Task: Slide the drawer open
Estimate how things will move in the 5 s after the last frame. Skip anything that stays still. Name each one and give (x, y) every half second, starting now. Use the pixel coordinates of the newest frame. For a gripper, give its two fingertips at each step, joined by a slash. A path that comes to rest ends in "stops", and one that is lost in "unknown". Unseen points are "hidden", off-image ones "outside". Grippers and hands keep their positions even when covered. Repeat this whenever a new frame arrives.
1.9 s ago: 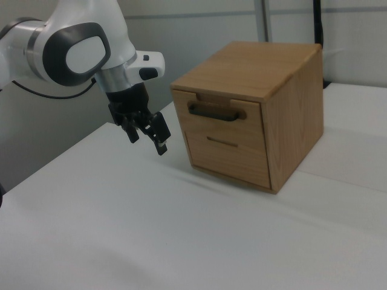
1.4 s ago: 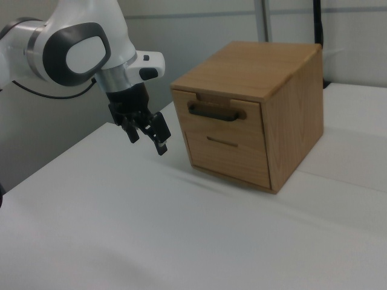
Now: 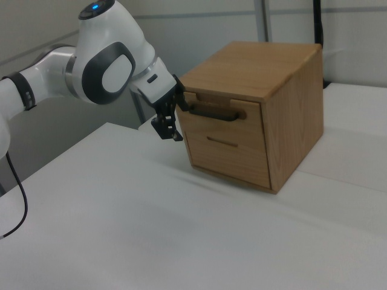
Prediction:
wooden drawer with black handle: (238, 103) (238, 103) (238, 103) (238, 103) (238, 103) (236, 105) (230, 111) (219, 121) (209, 130) (201, 137) (193, 144)
gripper: (183, 140)/(190, 112) (171, 141)/(184, 114) (191, 130)/(199, 103) (203, 132)/(210, 108) (213, 130)/(217, 115) (215, 123)/(216, 118) (207, 130)/(208, 125) (193, 143)/(195, 138) (179, 158)/(181, 153) (167, 170)/(169, 165) (161, 176)/(163, 170)

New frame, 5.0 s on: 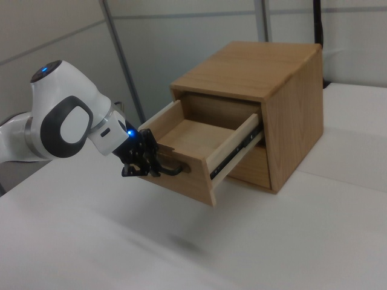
gripper: (161, 176)/(163, 170) (159, 180)/(162, 169) (154, 182)/(161, 156) (156, 189)/(155, 162) (143, 188)/(127, 171) (139, 189)/(112, 181) (141, 186)/(113, 179) (145, 183)/(118, 176) (146, 182)/(118, 174) (143, 180)/(117, 172) (142, 179)/(116, 172)

